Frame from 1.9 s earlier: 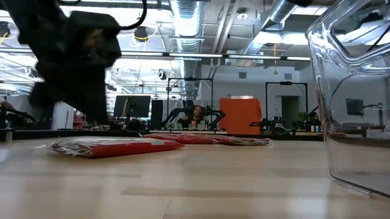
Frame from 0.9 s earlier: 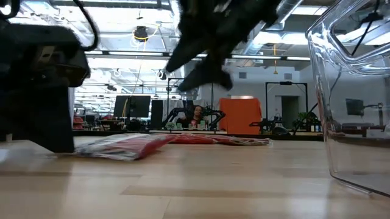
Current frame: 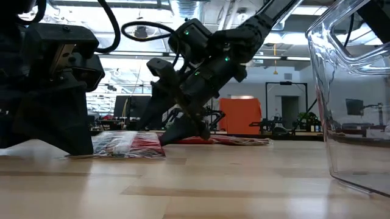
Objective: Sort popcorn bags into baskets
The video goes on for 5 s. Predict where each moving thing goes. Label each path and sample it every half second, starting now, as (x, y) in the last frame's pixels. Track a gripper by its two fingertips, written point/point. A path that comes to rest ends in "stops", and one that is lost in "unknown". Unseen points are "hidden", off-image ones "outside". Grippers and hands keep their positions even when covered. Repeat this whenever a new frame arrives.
red popcorn bag: (125, 145) (124, 142) (166, 103) (280, 2) hidden hidden hidden hidden hidden (385, 70) (385, 70)
robot's left gripper: (68, 183)/(68, 183) (80, 179)/(80, 179) (84, 88)/(84, 88) (95, 55)/(95, 55) (94, 55)/(94, 55) (92, 61)/(92, 61) (91, 63)/(91, 63) (91, 64)/(91, 64) (94, 64)/(94, 64) (146, 75)/(146, 75) (146, 117)/(146, 117)
robot's right gripper: (135, 138)/(154, 158) (142, 147)/(143, 148) (184, 95)/(184, 96) (301, 1)/(301, 1) outside outside outside outside outside outside (215, 29)/(215, 37)

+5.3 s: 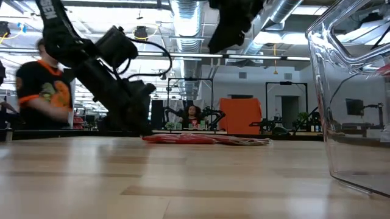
red popcorn bag: (179, 139) (185, 139) (185, 139) (185, 139) (184, 139) (183, 139) (194, 123) (227, 94) (272, 49) (307, 18) (328, 11)
robot's left gripper: (153, 135)/(153, 135) (146, 157)/(146, 157) (145, 158)/(145, 158) (145, 158)/(145, 158) (145, 158)/(145, 158) (147, 156)/(147, 156) (156, 124)/(156, 124) (159, 73)/(159, 73) (152, 75)/(152, 75) stops
robot's right gripper: (208, 54)/(210, 60) (201, 94)/(209, 99) (196, 133)/(211, 137) (198, 136)/(214, 139) (189, 144)/(204, 148) (199, 147)/(201, 147) (208, 110)/(208, 110) (230, 66)/(230, 66) outside outside outside

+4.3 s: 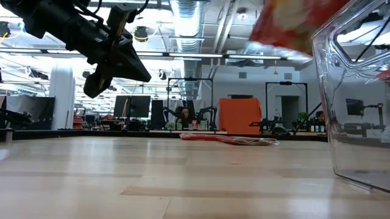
red popcorn bag: (299, 21) (320, 14) (341, 7) (356, 21) hidden hidden hidden hidden hidden hidden hidden
robot's left gripper: (151, 77)/(151, 77) (151, 78)/(151, 78) (150, 80)/(150, 80) (149, 82)/(149, 82) (149, 82)/(149, 82) (153, 79)/(153, 79) (212, 78)/(212, 78) (232, 126)/(232, 126) (225, 145)/(225, 145) (237, 118)/(237, 118) (234, 139)/(234, 139)
robot's right gripper: outside outside outside outside outside outside (289, 33)/(301, 42) (276, 81)/(289, 87) (263, 115)/(277, 122) (261, 123)/(275, 130) (262, 123)/(275, 130)

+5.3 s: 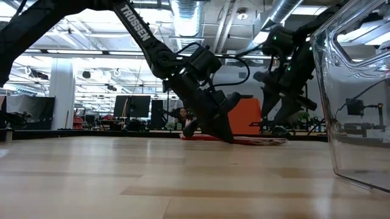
red popcorn bag: (256, 141) (256, 141) (256, 141) (256, 141) (241, 142) (237, 145) (239, 145) (240, 142) (243, 139) (243, 137) (247, 116)
robot's left gripper: (233, 140)/(233, 140) (237, 126)/(237, 126) (232, 132)/(232, 132) (232, 94)/(232, 94) (188, 47)/(188, 47) (178, 54)/(178, 54) (206, 112)/(206, 112) (208, 145)/(208, 145) (200, 152)/(200, 152) stops
robot's right gripper: (260, 123)/(273, 130) (259, 123)/(272, 130) (256, 121)/(269, 128) (257, 131)/(267, 136) (242, 152)/(243, 152) (229, 144)/(230, 145) (246, 108)/(247, 110) (259, 114)/(265, 118) (244, 127)/(264, 142) (231, 129)/(248, 144) (233, 139)/(237, 144)

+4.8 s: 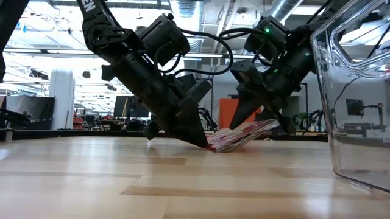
red popcorn bag: (241, 135) (258, 77) (268, 41) hidden hidden hidden hidden hidden hidden hidden hidden
red popcorn bag: (207, 137) (207, 137) (207, 137) (207, 137) (207, 137) (207, 137) (207, 137) (207, 137) (207, 137) (214, 138) (229, 139)
robot's left gripper: (198, 153)/(198, 153) (197, 121)/(197, 121) (160, 0)/(160, 0) (146, 6)/(146, 6) (147, 9)/(147, 9) (147, 12)/(147, 12) (186, 59)/(186, 59) (194, 110)/(194, 110) (190, 134)/(190, 134) (173, 154)/(173, 154) (188, 169)/(188, 169)
robot's right gripper: (229, 136)/(241, 149) (230, 120)/(232, 122) (334, 4)/(332, 8) outside outside outside outside/(368, 5) outside/(315, 7) (308, 5)/(307, 13) (301, 8)/(302, 16) (297, 65)/(308, 73)

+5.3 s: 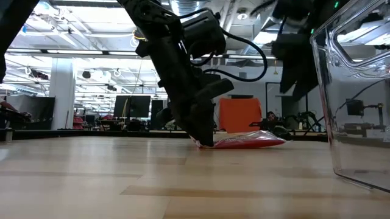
red popcorn bag: (239, 140) (240, 141) (241, 142) (246, 126) (278, 25) hidden hidden hidden hidden hidden hidden
robot's left gripper: (188, 172)/(188, 172) (190, 172)/(190, 172) (194, 171)/(194, 171) (185, 140)/(185, 139) (168, 32)/(168, 32) (161, 25)/(161, 25) (162, 26)/(162, 26) (162, 26)/(162, 26) (161, 27)/(165, 22) outside outside
robot's right gripper: (282, 99)/(294, 108) (256, 130)/(268, 138) (253, 145)/(260, 153) (255, 128)/(256, 129) (318, 25)/(318, 25) outside outside outside outside outside outside

